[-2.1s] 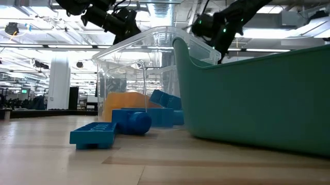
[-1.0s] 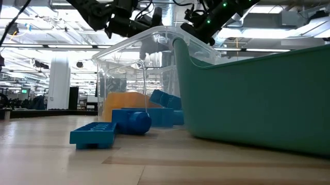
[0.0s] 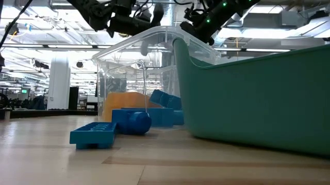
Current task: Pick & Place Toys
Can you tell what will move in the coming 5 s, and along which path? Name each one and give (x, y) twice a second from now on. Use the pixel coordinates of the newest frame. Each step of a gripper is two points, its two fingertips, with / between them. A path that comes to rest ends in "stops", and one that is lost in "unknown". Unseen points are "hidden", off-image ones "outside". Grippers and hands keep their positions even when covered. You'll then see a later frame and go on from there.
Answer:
robot's left gripper: (174, 37)/(174, 37) (169, 38)/(174, 28) (169, 47)/(176, 32) (170, 44)/(173, 38) (172, 40)/(173, 37) (171, 41)/(172, 39) (170, 42)/(171, 40) (168, 46)/(170, 44) (155, 54)/(157, 52) (129, 58)/(130, 56) (126, 75)/(125, 74)
robot's right gripper: (175, 55)/(184, 56) (176, 55)/(185, 56) (172, 48)/(181, 48) (173, 49)/(182, 48) (172, 48)/(182, 48) (172, 47)/(181, 48) (171, 46)/(181, 48) (168, 41)/(180, 45) (177, 51)/(190, 54) (181, 57)/(193, 59) (179, 56)/(193, 60)

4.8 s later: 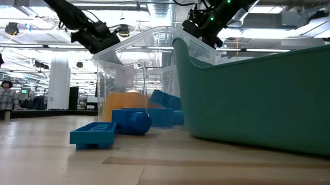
robot's left gripper: (126, 70)/(126, 69) (127, 82)/(127, 81) (128, 89)/(128, 88) (126, 93)/(126, 92) (125, 94)/(125, 93) (125, 95)/(124, 93) (129, 75)/(129, 74) (127, 51)/(127, 50) (128, 41)/(128, 39) (134, 38)/(134, 37) (134, 38)/(135, 36)
robot's right gripper: (180, 57)/(193, 60) (179, 56)/(193, 60) (179, 55)/(193, 60) (179, 56)/(193, 60) (179, 55)/(193, 59) (178, 54)/(192, 59) (178, 54)/(192, 59) (177, 53)/(192, 58) (190, 67)/(205, 69) (229, 89)/(244, 87) (247, 105)/(260, 102)

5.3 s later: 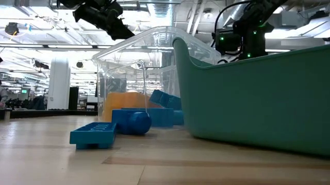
yellow toy block: hidden hidden hidden hidden hidden hidden hidden hidden hidden (178, 29) (172, 16)
robot's right gripper: (245, 109)/(259, 107) (244, 114)/(255, 113) (238, 123)/(251, 123) (234, 121)/(248, 121) (238, 131)/(251, 129) (237, 129)/(248, 128) (231, 125)/(242, 124) (216, 106)/(226, 106) (192, 71)/(201, 74) (174, 32)/(180, 41) (164, 17)/(171, 30)

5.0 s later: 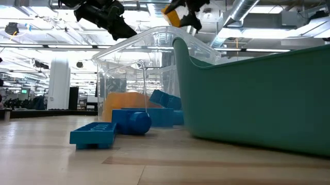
yellow toy block: (172, 16) (171, 11) (170, 5) (164, 15) (150, 33) (148, 52) (155, 57) (156, 82) (155, 99) stops
robot's left gripper: (136, 37)/(136, 34) (136, 38)/(136, 35) (141, 34)/(141, 30) (145, 30)/(144, 25) (138, 32)/(138, 29) (136, 34)/(136, 30) (135, 34)/(136, 31) (135, 34)/(136, 31) (135, 35)/(136, 31) (132, 35)/(133, 32) (131, 27)/(132, 23)
robot's right gripper: (164, 17)/(171, 30) outside/(159, 13) outside/(168, 5) (152, 23)/(170, 40) (130, 44)/(148, 60) (137, 61)/(158, 73) (144, 65)/(165, 75) (142, 64)/(165, 75) (134, 51)/(163, 66) (147, 13)/(174, 28) (176, 7)/(199, 16)

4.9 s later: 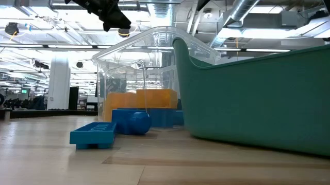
long flat teal toy brick: (94, 135) (94, 135) (94, 135) (94, 135) (94, 135) (94, 135) (94, 135) (79, 136) (53, 137) (28, 138) (23, 138)
robot's left gripper: (130, 28)/(131, 24) (133, 22)/(134, 20) (126, 21)/(128, 16) outside outside outside (33, 49)/outside (113, 113)/(99, 100) (75, 129)/(33, 114) (63, 59)/outside (52, 50)/(9, 8)
robot's right gripper: (173, 8)/(196, 17) (191, 14)/(209, 18) (199, 16)/(214, 20) outside/(219, 2) outside outside outside outside outside outside outside

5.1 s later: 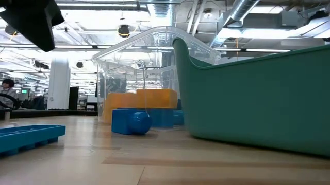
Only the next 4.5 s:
long flat teal toy brick: (23, 138) (23, 138) (24, 136) (26, 131) (26, 129) (26, 129) (25, 125) (24, 121) (58, 76) (119, 19)
robot's left gripper: (51, 51)/(7, 9) (5, 110)/(10, 81) outside (27, 123)/outside (38, 87)/(42, 81) (19, 118)/(39, 113) (16, 136)/(38, 138) (11, 132)/(20, 134) (38, 77)/(40, 72) outside

